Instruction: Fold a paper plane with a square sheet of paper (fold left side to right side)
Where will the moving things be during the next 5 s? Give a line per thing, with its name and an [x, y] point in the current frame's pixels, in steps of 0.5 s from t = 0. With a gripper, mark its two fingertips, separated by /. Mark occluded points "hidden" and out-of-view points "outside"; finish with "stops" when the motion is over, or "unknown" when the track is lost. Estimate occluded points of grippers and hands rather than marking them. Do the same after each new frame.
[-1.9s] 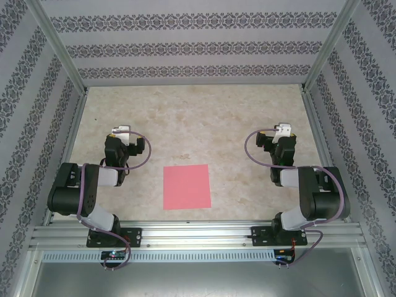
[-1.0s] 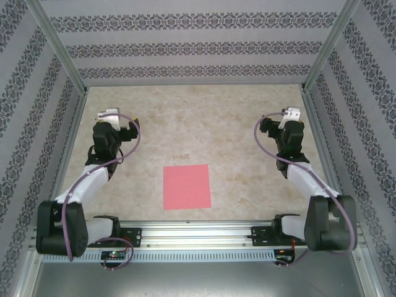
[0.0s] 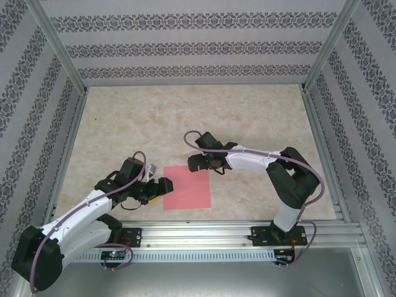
pink square paper sheet: [187, 187] [187, 187] [190, 186] [190, 183] [197, 177] [199, 177] [201, 177] [202, 178] [200, 176] [206, 170] [217, 153]
robot's left gripper: [160, 197]/[173, 190] [171, 200]/[186, 193] [174, 199]/[188, 193] [174, 196]/[189, 190] [172, 167]/[190, 164] [170, 153]/[188, 153] [179, 180]/[195, 179] [183, 189]/[199, 188] [185, 190]/[200, 188] [185, 182]/[200, 182] [171, 156]/[184, 154]
robot's right gripper: [193, 165]/[211, 162] [190, 170]/[209, 166] [188, 175]/[204, 171] [195, 177]/[201, 176] [208, 160]/[211, 161] [216, 149]/[219, 150] [210, 163]/[229, 161] [206, 167]/[226, 164] [198, 175]/[211, 173] [204, 176]/[208, 177] [215, 152]/[217, 153]

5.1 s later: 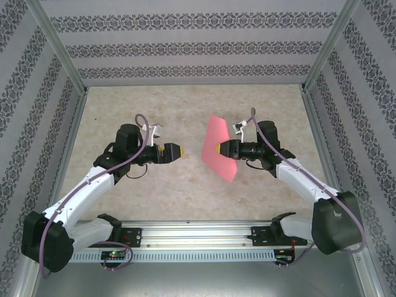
pink square paper sheet: [219, 148] [212, 143] [206, 152] [201, 164] [199, 166] [198, 161] [199, 161] [204, 160] stops
robot's left gripper: [171, 153]/[183, 152] [185, 136]/[191, 141] [194, 144]/[194, 144] [187, 164]/[187, 164] [183, 169]/[183, 169] [183, 163]/[183, 163] [183, 163]/[189, 161] [195, 160]/[202, 158] [198, 161]/[205, 160] [198, 161]/[206, 160] [195, 159]/[204, 158]
robot's right gripper: [215, 150]/[217, 150] [213, 145]/[213, 143] [213, 144]/[215, 142] [227, 139]/[244, 142] [212, 156]/[221, 160] [205, 151]/[213, 156] [206, 154]/[214, 158] [206, 153]/[214, 157] [206, 146]/[214, 153] [202, 151]/[207, 155] [207, 154]/[207, 154]

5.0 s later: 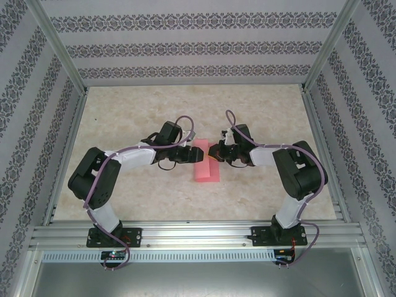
robot's left gripper: [195, 160]/[204, 158] [194, 159]/[204, 158] [196, 161]/[205, 159] [199, 163]/[205, 161] [198, 163]/[205, 161] [198, 163]/[205, 161] [198, 163]/[206, 161] [198, 163]/[206, 161] [198, 163]/[206, 161] [197, 159]/[206, 157] [210, 156]/[214, 155]
robot's right gripper: [207, 154]/[207, 154] [216, 155]/[216, 155] [217, 157]/[218, 157] [216, 155]/[222, 158] [222, 152]/[228, 155] [222, 154]/[228, 157] [218, 158]/[221, 159] [212, 161]/[215, 162] stops

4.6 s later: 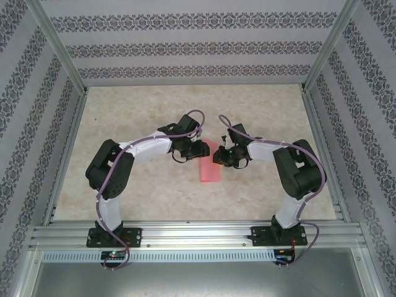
robot's left gripper: [199, 157]/[207, 155] [210, 158]/[213, 157] [201, 163]/[204, 162] [201, 163]/[204, 162] [201, 163]/[204, 162] [202, 164]/[204, 163] [203, 172]/[205, 172] [203, 180]/[206, 181] [201, 182]/[205, 182] [207, 172]/[210, 172] [206, 173]/[209, 173]
robot's right gripper: [213, 162]/[216, 163] [213, 162]/[216, 163] [213, 162]/[216, 163] [213, 161]/[216, 162] [205, 146]/[207, 147] [204, 151]/[206, 152] [204, 151]/[206, 152] [204, 151]/[206, 152] [204, 151]/[206, 152] [203, 151]/[206, 152] [209, 141]/[213, 143]

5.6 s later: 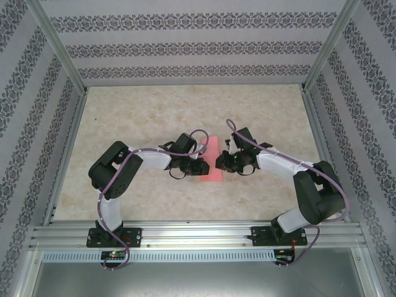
robot's left gripper: [206, 173]/[209, 173] [206, 173]/[209, 172] [207, 162]/[210, 161] [203, 158]/[206, 157] [200, 146]/[204, 145] [196, 140]/[201, 138] [202, 144]/[205, 144] [203, 145]/[206, 144] [203, 141]/[207, 140] [199, 131]/[204, 130] [185, 131]/[191, 130]
robot's right gripper: [216, 166]/[218, 167] [216, 176]/[218, 177] [216, 177]/[218, 177] [216, 177]/[218, 177] [216, 176]/[218, 177] [216, 176]/[218, 177] [216, 176]/[218, 177] [216, 177]/[218, 177] [215, 174]/[217, 175] [214, 173]/[217, 174] [218, 154]/[225, 156]

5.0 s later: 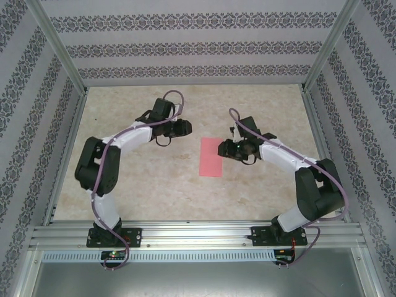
robot's left gripper: [185, 132]/[191, 130] [197, 159]/[202, 158] [200, 166]/[205, 165] stops
robot's right gripper: [218, 154]/[226, 156] [217, 143]/[226, 145] [214, 138]/[224, 140] [211, 140]/[221, 142] [211, 140]/[222, 142] [211, 141]/[221, 142] [209, 142]/[220, 143] [209, 140]/[219, 140] [208, 140]/[219, 141] [208, 139]/[219, 140] [209, 145]/[219, 149]

